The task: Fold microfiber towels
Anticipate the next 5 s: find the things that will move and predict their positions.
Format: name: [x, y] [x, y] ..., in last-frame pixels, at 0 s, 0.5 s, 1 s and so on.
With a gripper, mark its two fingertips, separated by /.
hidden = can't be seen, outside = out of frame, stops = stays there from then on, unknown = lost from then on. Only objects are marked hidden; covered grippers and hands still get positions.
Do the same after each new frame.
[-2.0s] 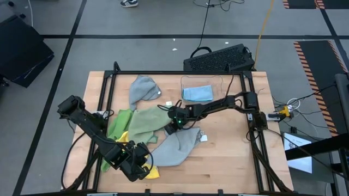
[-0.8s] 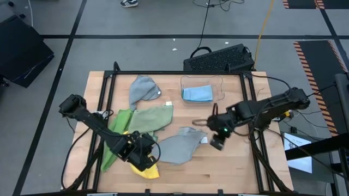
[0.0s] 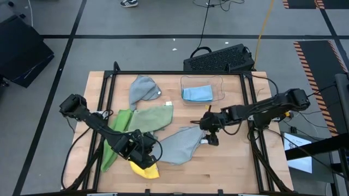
gray microfiber towel: [177, 146] [177, 145] [177, 145] [177, 145] [177, 145] [177, 145] [177, 145] [177, 145] [178, 145] [179, 145] [187, 147]
robot's left gripper: [153, 147]/[153, 147] [152, 146]/[152, 147] [152, 147]/[152, 148] [153, 146]/[153, 146] [153, 145]/[153, 146] [153, 145]/[153, 146] [153, 145]/[153, 146] [153, 145]/[153, 145] [153, 145]/[153, 145] [159, 149]/[159, 149] [166, 148]/[166, 148]
robot's right gripper: [202, 139]/[202, 130] [203, 133]/[205, 126] [203, 130]/[205, 124] [197, 130]/[199, 126] [197, 129]/[198, 128] [198, 132]/[198, 128] [201, 131]/[201, 130] [200, 131]/[200, 128] [198, 130]/[198, 130] [202, 130]/[202, 130] [216, 123]/[216, 123]

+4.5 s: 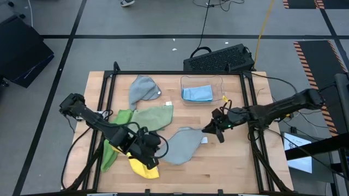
gray microfiber towel: [179, 145] [187, 147] [194, 149] [201, 151] [200, 166] [200, 165] [199, 150] stops
robot's left gripper: [159, 149]/[159, 149] [166, 148]/[166, 148] [165, 137]/[165, 137] [164, 139]/[164, 139] [169, 167]/[169, 167] [173, 132]/[173, 132] [173, 129]/[173, 129] [172, 137]/[172, 138] [172, 138]/[172, 138] [172, 136]/[172, 137] [169, 137]/[169, 138]
robot's right gripper: [202, 130]/[202, 130] [216, 123]/[216, 123] [231, 137]/[231, 137] [236, 161]/[236, 161] [248, 183]/[248, 183] [233, 142]/[233, 142] [221, 134]/[221, 134] [220, 142]/[220, 142] [227, 139]/[227, 139] [229, 137]/[229, 137] [228, 132]/[228, 132]

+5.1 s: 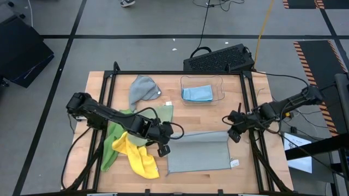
robot's left gripper: [169, 140]/[169, 140] [169, 143]/[169, 144] [169, 144]/[170, 145] [170, 148]/[170, 148] [168, 147]/[168, 147] [170, 151]/[170, 151] [169, 156]/[169, 156] [168, 155]/[168, 155] [167, 155]/[167, 156] [166, 153]/[168, 158] [170, 149]/[172, 153]
robot's right gripper: [228, 132]/[228, 132] [230, 138]/[230, 138] [229, 141]/[229, 141] [231, 146]/[231, 146] [231, 146]/[231, 146] [232, 149]/[232, 149] [231, 154]/[231, 154] [231, 154]/[231, 154] [231, 156]/[231, 155] [230, 159]/[231, 157] [227, 158]/[228, 156]

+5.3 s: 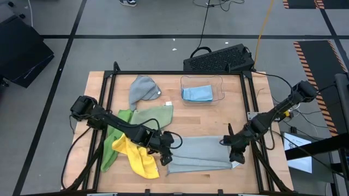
robot's left gripper: [169, 147]/[172, 154] [167, 149]/[170, 156] [165, 148]/[168, 155] [165, 148]/[169, 155] [167, 147]/[171, 153] [171, 152]/[175, 160] [170, 155]/[173, 160] [170, 161]/[170, 162] [170, 160]/[171, 163] [170, 162]/[170, 163] [169, 153]/[169, 153]
robot's right gripper: [230, 162]/[230, 159] [232, 166]/[231, 162] [230, 166]/[230, 162] [231, 168]/[231, 165] [231, 165]/[231, 165] [231, 166]/[231, 166] [232, 166]/[232, 166] [231, 166]/[231, 166] [231, 166]/[231, 166] [231, 165]/[231, 165] [231, 151]/[231, 151]

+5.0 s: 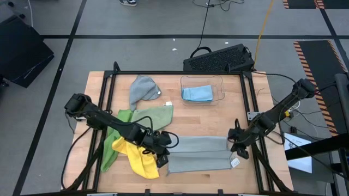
robot's left gripper: [169, 153]/[169, 153] [173, 138]/[173, 138] [173, 129]/[173, 129] [171, 140]/[171, 140] [172, 130]/[172, 130] [172, 136]/[172, 136] [170, 144]/[170, 144] [170, 152]/[170, 153] [169, 152]/[169, 153] [170, 157]/[170, 157] [169, 156]/[169, 156]
robot's right gripper: [231, 151]/[231, 151] [233, 136]/[233, 136] [229, 127]/[229, 127] [230, 129]/[230, 129] [228, 121]/[228, 121] [229, 123]/[229, 123] [231, 130]/[231, 130] [231, 131]/[231, 131] [231, 138]/[231, 138] [231, 145]/[231, 145] [231, 149]/[231, 149]

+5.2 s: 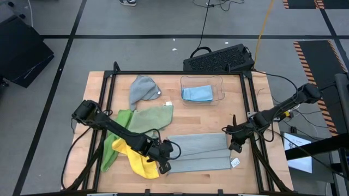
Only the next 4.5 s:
robot's left gripper: [169, 159]/[169, 159] [169, 160]/[169, 162] [169, 161]/[171, 167] [170, 149]/[172, 153] [169, 129]/[171, 139] [170, 127]/[171, 133] [168, 132]/[170, 138] [167, 133]/[169, 139] [168, 130]/[171, 135] [165, 133]/[168, 137]
robot's right gripper: [229, 150]/[229, 150] [230, 155]/[231, 154] [232, 161]/[232, 159] [219, 151]/[220, 150] [215, 142]/[216, 141] [220, 140]/[220, 138] [219, 134]/[219, 131] [217, 134]/[218, 133] [214, 134]/[214, 133] [214, 134]/[214, 134]

